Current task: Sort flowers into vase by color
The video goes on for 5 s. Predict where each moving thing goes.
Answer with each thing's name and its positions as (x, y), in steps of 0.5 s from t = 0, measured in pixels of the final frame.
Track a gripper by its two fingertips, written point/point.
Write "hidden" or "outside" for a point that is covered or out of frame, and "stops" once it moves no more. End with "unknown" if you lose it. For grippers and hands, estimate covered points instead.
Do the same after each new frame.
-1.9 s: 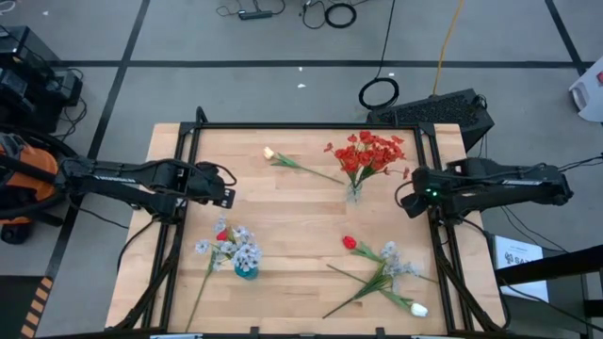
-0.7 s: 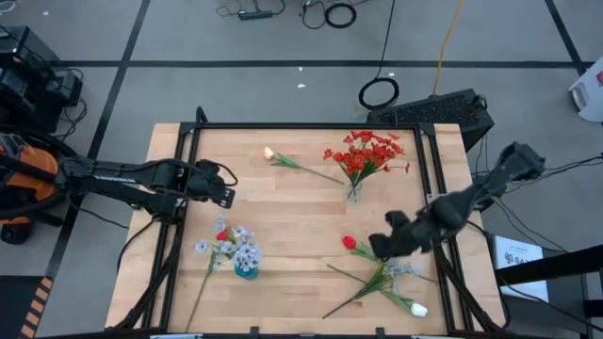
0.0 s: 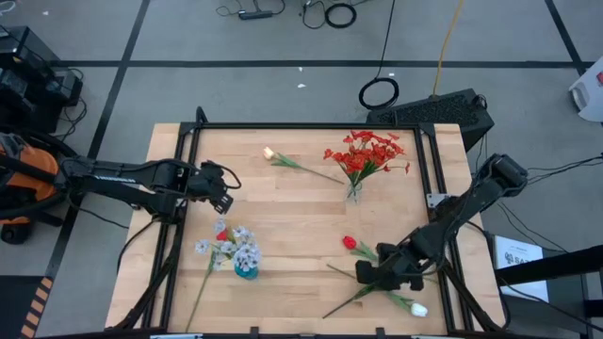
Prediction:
light blue flower bunch: (383, 276) (383, 276) (383, 276) (383, 276) (379, 279) (367, 255) (354, 225) (318, 215) (289, 224) (276, 243) (265, 243)
red tulip: (379, 257) (379, 257) (379, 257) (379, 257) (379, 257) (371, 253) (361, 248) stops
robot's right gripper: (377, 290)/(377, 290) (366, 304)/(366, 305) (359, 301)/(363, 302) (361, 292)/(372, 295) (355, 299)/(365, 302) (356, 297)/(357, 297) (348, 259)/(349, 259) (293, 233)/(293, 233) (265, 244)/(265, 244) (256, 255)/(256, 255) (254, 250)/(254, 250)

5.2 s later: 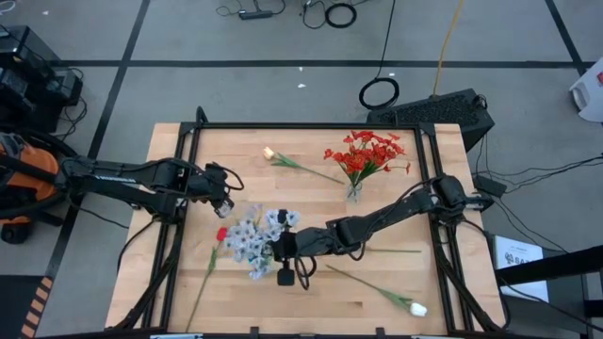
light blue flower bunch: (262, 242) (258, 240) (263, 240) (268, 240) (272, 240) stops
teal vase with blue flowers: (249, 241) (253, 238) (255, 239) (258, 239) (261, 240) stops
robot's left gripper: (223, 190)/(228, 196) (223, 190)/(228, 196) (223, 190)/(228, 196) (223, 190)/(228, 196) (223, 190)/(229, 195) (224, 190)/(230, 195) (224, 190)/(230, 196) (224, 190)/(230, 196) (209, 194)/(215, 199) (207, 218)/(213, 222) (203, 233)/(210, 237)
robot's right gripper: (256, 249)/(256, 249) (259, 248)/(259, 248) (260, 254)/(260, 249) (266, 253)/(267, 243) (279, 252)/(279, 242) (290, 249)/(291, 239) (312, 247)/(312, 237) (347, 242)/(350, 234) (376, 263)/(377, 261) (380, 260)/(380, 260) (371, 247)/(371, 246)

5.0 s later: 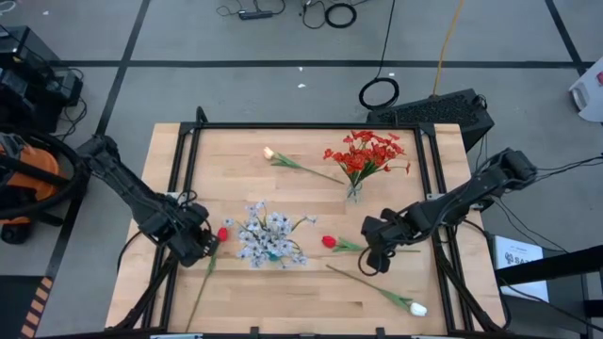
red tulip: (359, 247) (359, 247) (359, 247) (360, 243) (364, 214) (369, 165) (372, 158) (368, 163) (365, 168) (365, 173) (359, 178)
robot's left gripper: (203, 233)/(210, 237) (204, 234)/(211, 238) (206, 231)/(213, 235) (208, 229)/(215, 233) (217, 225)/(221, 231) (219, 219)/(224, 226) (218, 222)/(223, 229) (220, 223)/(224, 230) (221, 224)/(225, 231) (221, 224)/(225, 231) (217, 230)/(222, 236)
robot's right gripper: (371, 247)/(371, 246) (360, 255)/(362, 246) (355, 252)/(358, 239) (356, 248)/(356, 247) (356, 218)/(356, 218) (366, 163)/(366, 163) (370, 158)/(370, 158) (365, 166)/(365, 166) (357, 175)/(360, 171) (362, 181)/(368, 173) (383, 198)/(389, 193)

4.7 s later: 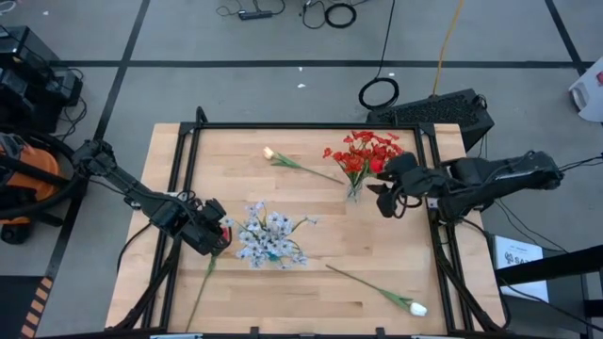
red tulip: (367, 175) (354, 179) (344, 183) stops
red tulip: (209, 269) (209, 269) (209, 270) (211, 271) (212, 254) (211, 212) (211, 169) (233, 155) (256, 140) (259, 140) (260, 137)
robot's left gripper: (221, 224)/(225, 230) (211, 235)/(217, 239) (211, 244)/(217, 249) (213, 248)/(219, 253) (213, 261)/(213, 262) (209, 214)/(209, 214) (212, 158)/(213, 158) (234, 132)/(235, 132) (259, 128)/(259, 128) (262, 132)/(262, 132) (262, 131)/(263, 131)
robot's right gripper: (367, 186)/(373, 177) (392, 203)/(398, 199) (392, 204)/(397, 200) (392, 204)/(396, 199) (393, 204)/(396, 199) (386, 204)/(389, 199) (369, 200)/(372, 195) (340, 170)/(342, 164) (284, 142)/(288, 135) (261, 141)/(264, 133) (266, 141)/(269, 133)

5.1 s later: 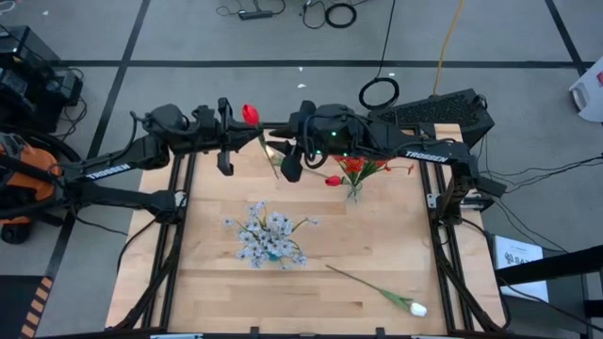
red tulip: (260, 137) (259, 132) (257, 128) (265, 122) (275, 115) (343, 96) (365, 138) (380, 154) (380, 159) (372, 166) (370, 179)
robot's right gripper: (268, 141)/(270, 134) (269, 147)/(274, 136) (259, 145)/(264, 131) (261, 139)/(262, 138) (281, 129)/(281, 129) (341, 116)/(341, 116) (364, 157)/(364, 157) (375, 161)/(376, 161) (371, 165)/(371, 165) (366, 173)/(366, 172) (358, 182)/(361, 176)

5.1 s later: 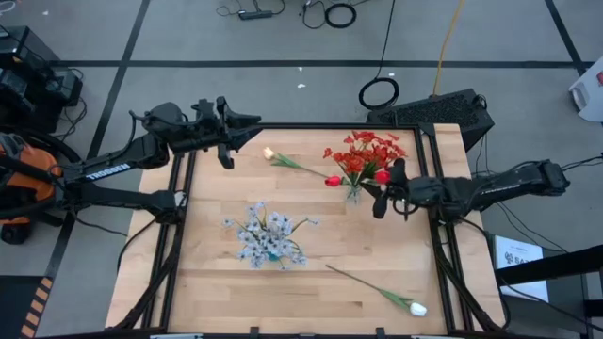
white tulip: (388, 295) (388, 295) (388, 295) (388, 295) (388, 295) (388, 295) (388, 294) (388, 291) (388, 289) (382, 273) (370, 245)
robot's left gripper: (260, 118)/(262, 128) (262, 126)/(264, 135) (258, 128)/(262, 135) (257, 132)/(261, 139) (257, 133)/(261, 140) (261, 137)/(265, 144) (264, 140)/(268, 147) (266, 147)/(269, 154) (265, 158)/(267, 166) (262, 157)/(263, 166) (262, 149)/(263, 159)
robot's right gripper: (359, 183)/(363, 176) (381, 184)/(386, 173) (402, 188)/(408, 182) (407, 191)/(414, 186) (418, 193)/(425, 189) (393, 238)/(402, 233) (393, 270)/(401, 261) (394, 301)/(398, 289) (394, 302)/(398, 293) (384, 288)/(384, 288) (370, 240)/(370, 240)

